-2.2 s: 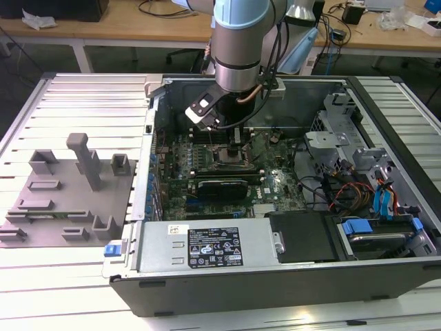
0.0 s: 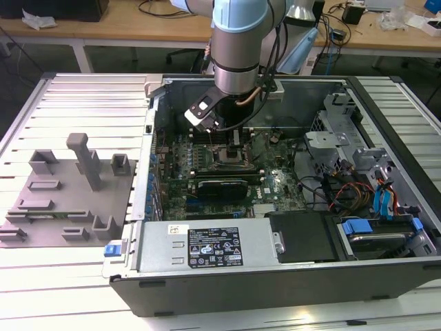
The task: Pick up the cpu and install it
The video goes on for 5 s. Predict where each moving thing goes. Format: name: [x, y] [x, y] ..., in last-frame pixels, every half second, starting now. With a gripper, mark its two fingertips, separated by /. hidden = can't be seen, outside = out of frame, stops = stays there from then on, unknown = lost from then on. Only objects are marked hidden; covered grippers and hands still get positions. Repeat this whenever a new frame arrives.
gripper: [231, 157]/[231, 156] [231, 157]/[231, 157] [231, 157]/[231, 157] [231, 157]/[231, 156] [231, 155]/[231, 155] [232, 149]/[232, 149] [233, 143]/[233, 142] [233, 138]/[233, 138] stops

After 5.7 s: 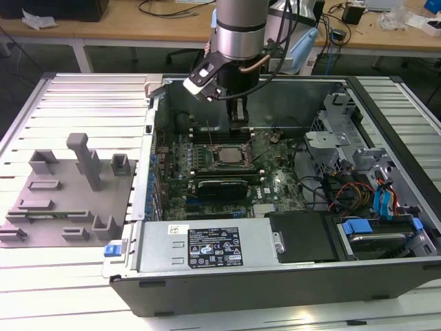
gripper: [234, 136]/[234, 136] [234, 131]/[234, 131] [235, 129]/[235, 129] [238, 129]/[238, 129] [245, 129]/[245, 129] [253, 129]/[253, 129] [262, 129]/[262, 129] [273, 129]/[273, 129] [276, 129]/[276, 129] [276, 131]/[276, 131] [277, 134]/[277, 134]

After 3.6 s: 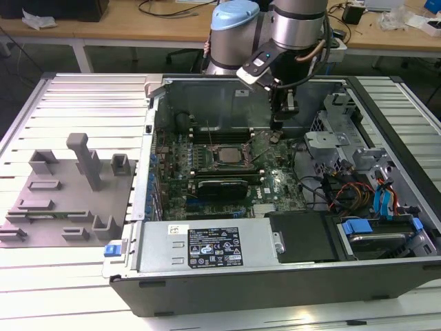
metal CPU socket cover: [258, 146] [258, 146] [258, 146] [258, 146] [258, 146] [258, 146] [258, 146] [257, 146] [254, 145] [247, 146] [238, 147]
gripper: [274, 129]/[274, 129] [276, 129]/[276, 129] [276, 131]/[276, 131] [277, 135]/[277, 135] [275, 139]/[275, 138] [274, 142]/[274, 142] [274, 143]/[274, 143] [271, 143]/[271, 143] [264, 143]/[264, 143] [255, 143]/[255, 143] [248, 143]/[248, 143]

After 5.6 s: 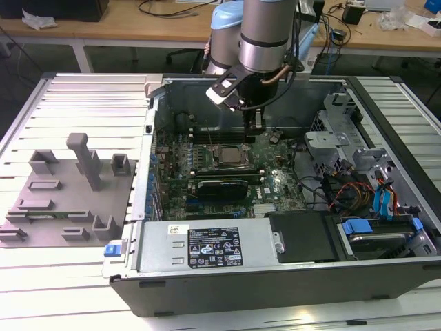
gripper: [248, 143]/[248, 143] [246, 143]/[246, 143] [243, 144]/[243, 144] [235, 147]/[235, 147] [234, 149]/[234, 149] stops

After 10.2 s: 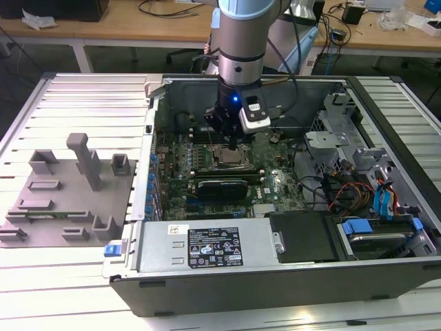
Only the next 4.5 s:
gripper: [233, 149]/[232, 149] [233, 149]/[232, 149] [232, 149]/[232, 149] [233, 150]/[232, 150] [233, 150]/[232, 150] [233, 150]/[232, 150] [232, 151]/[231, 151] [228, 151]/[228, 151] [224, 151]/[224, 151] [222, 151]/[221, 151]

